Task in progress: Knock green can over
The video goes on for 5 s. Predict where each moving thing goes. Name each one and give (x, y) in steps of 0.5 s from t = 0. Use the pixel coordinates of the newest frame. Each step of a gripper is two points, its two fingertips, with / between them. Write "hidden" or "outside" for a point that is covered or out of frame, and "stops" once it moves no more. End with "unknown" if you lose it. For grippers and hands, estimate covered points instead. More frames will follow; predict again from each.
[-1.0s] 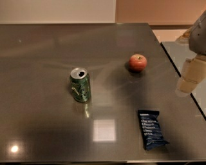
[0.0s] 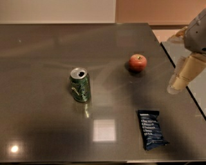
green soda can: (80, 85) (80, 85) (80, 85) (80, 85) (80, 85) (80, 85) (80, 85) (81, 84) (82, 82) (91, 81) (99, 82)
robot gripper: (172, 92)/(168, 40) (144, 91)/(143, 43) (117, 92)/(121, 45) (99, 96)/(107, 51) (88, 101)/(98, 57) (81, 103)/(93, 60) (76, 103)/(88, 60) (73, 95)/(83, 65) (73, 86)/(80, 70) (82, 84)/(88, 68) (91, 86)/(96, 69)

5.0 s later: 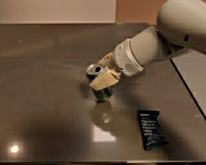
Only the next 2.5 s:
green soda can: (99, 82) (103, 82) (103, 84) (101, 86) stops
robot gripper: (91, 86)/(96, 69) (96, 88)/(99, 70) (97, 91)/(99, 72) (95, 94)/(96, 75) (95, 95)/(95, 76) (95, 96)/(95, 78)

